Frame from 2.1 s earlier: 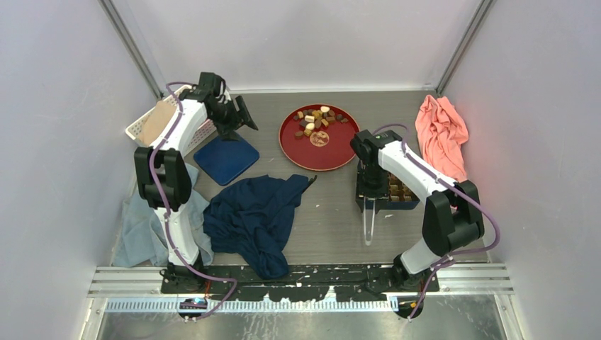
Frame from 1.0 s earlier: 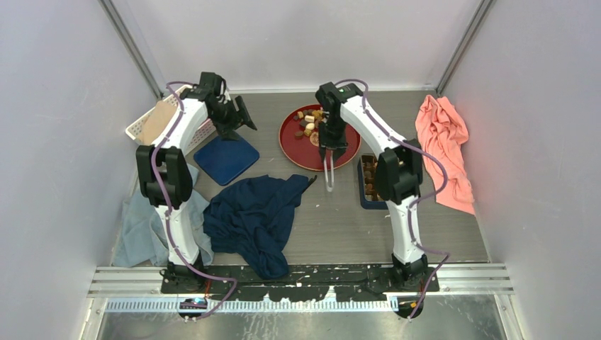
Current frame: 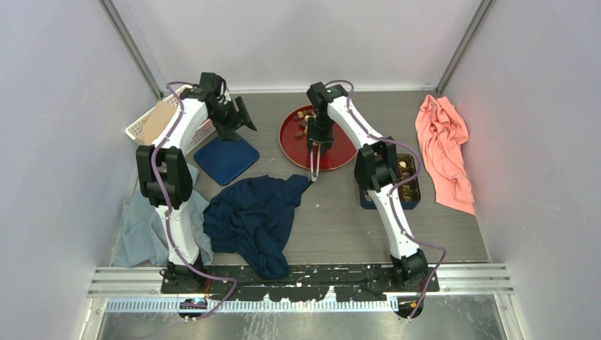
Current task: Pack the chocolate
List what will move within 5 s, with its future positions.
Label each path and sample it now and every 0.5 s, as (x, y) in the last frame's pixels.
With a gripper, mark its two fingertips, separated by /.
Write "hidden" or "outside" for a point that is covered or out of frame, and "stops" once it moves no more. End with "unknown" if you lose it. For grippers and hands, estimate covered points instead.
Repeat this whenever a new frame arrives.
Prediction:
metal tongs: (316, 154) (318, 151) (317, 148) (318, 148) (325, 151) (344, 164) (366, 185) (377, 206) (380, 212) stops
robot's right gripper: (310, 154)/(320, 155) (313, 151)/(324, 153) (312, 147)/(321, 149) (312, 147)/(320, 149) (319, 152)/(328, 154) (334, 164)/(344, 166) (361, 179)/(372, 181) (372, 205)/(382, 208) (374, 208)/(384, 211) stops

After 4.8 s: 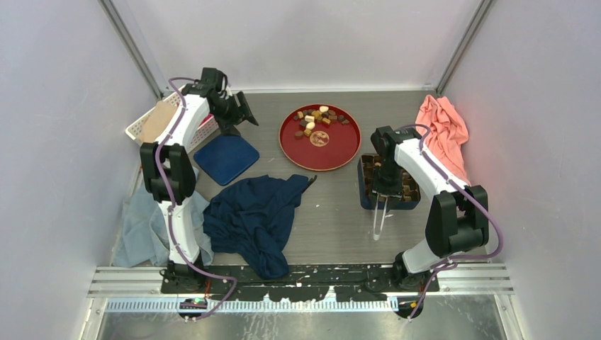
metal tongs: (380, 212) (381, 213) (352, 174) (327, 157) (328, 147) (322, 149) (315, 151) (309, 153) (304, 155) (299, 156) (297, 159)
brown chocolate: (299, 133) (299, 133) (299, 133) (299, 133) (299, 133) (297, 134) (296, 134) (293, 135) (288, 137) (285, 138) hidden
caramel square chocolate: (307, 132) (307, 132) (307, 132) (307, 132) (307, 132) (305, 132) (303, 132) (299, 132) (293, 132) (288, 131) hidden
robot's right gripper: (375, 208)/(387, 210) (378, 208)/(385, 210) (347, 169)/(354, 170) (323, 157)/(330, 158) (322, 147)/(333, 149) (319, 147)/(328, 149) (309, 149)/(319, 151) (302, 154)/(311, 156) (298, 156)/(308, 157) (292, 155)/(302, 156) (290, 155)/(300, 156)

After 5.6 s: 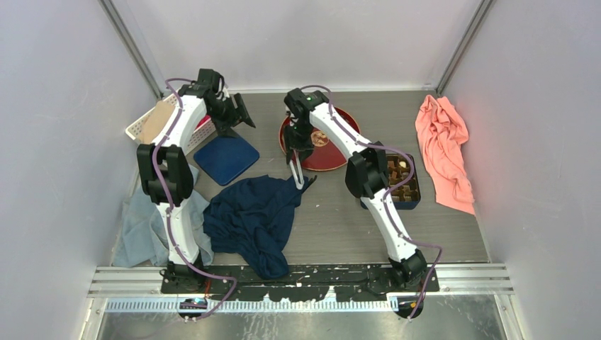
metal tongs: (294, 162) (295, 163) (295, 162) (296, 162) (297, 162) (301, 162) (313, 163) (335, 173) (362, 194) (380, 212) (383, 215)
robot's right gripper: (288, 163)/(298, 163) (290, 165)/(300, 165) (287, 164)/(297, 164) (291, 163)/(299, 163) (291, 163)/(301, 163) (295, 162)/(304, 162) (304, 156)/(313, 155) (327, 167)/(337, 166) (370, 187)/(381, 190) (376, 206)/(386, 210) (380, 209)/(390, 213)

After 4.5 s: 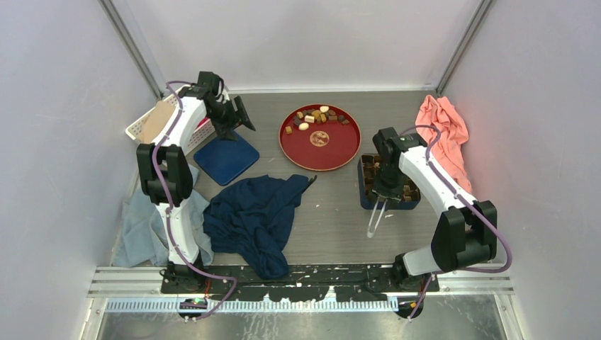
metal tongs: (379, 211) (383, 215) (385, 214) (386, 208) (378, 188) (344, 151) (329, 144) (310, 151) stops
robot's right gripper: (376, 205)/(386, 209) (380, 209)/(390, 213) (381, 208)/(391, 212) (381, 206)/(393, 210) (384, 182)/(393, 185) (335, 144)/(344, 146) (323, 141)/(332, 143) (303, 148)/(313, 150) (300, 149)/(311, 151) (300, 148)/(312, 149) (304, 147)/(314, 148)

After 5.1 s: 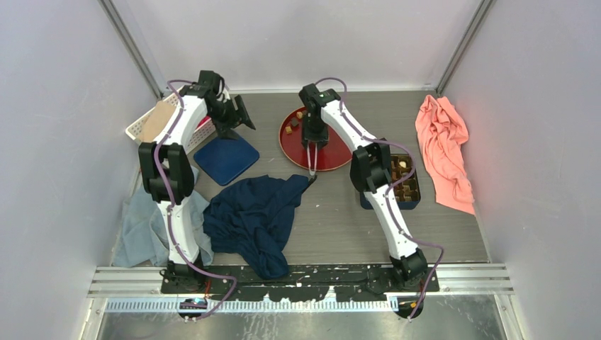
metal tongs: (313, 150) (322, 154) (330, 158) (353, 172) (391, 199) (396, 207) (397, 206) (399, 207) (367, 176) (328, 153) (310, 149)
robot's right gripper: (307, 149)/(317, 149) (316, 153)/(327, 153) (320, 157)/(331, 157) (349, 166)/(362, 167) (386, 193)/(399, 197) (392, 203)/(404, 208) (393, 201)/(405, 206) (393, 201)/(407, 207) (379, 168)/(387, 170) (319, 152)/(325, 152) (305, 144)/(313, 144)

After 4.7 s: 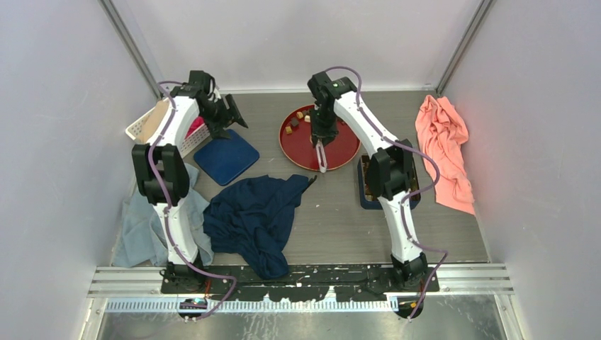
metal tongs: (318, 147) (304, 151) (300, 154) (298, 154) (296, 154) (295, 152) (295, 152) (300, 154) (329, 166) (367, 181) (375, 210)
robot's left gripper: (231, 137)/(247, 126) (230, 138)/(246, 127) (230, 139)/(246, 129) (231, 139)/(246, 129) (231, 139)/(247, 128) (254, 131)/(268, 120) stops
robot's right gripper: (314, 147)/(321, 147) (298, 152)/(307, 152) (292, 159)/(302, 158) (291, 157)/(303, 156) (291, 155)/(302, 153) (290, 153)/(300, 152) (290, 152)/(298, 151) (295, 155)/(303, 155) (311, 150)/(319, 150) (361, 171)/(370, 173) (369, 203)/(379, 206)

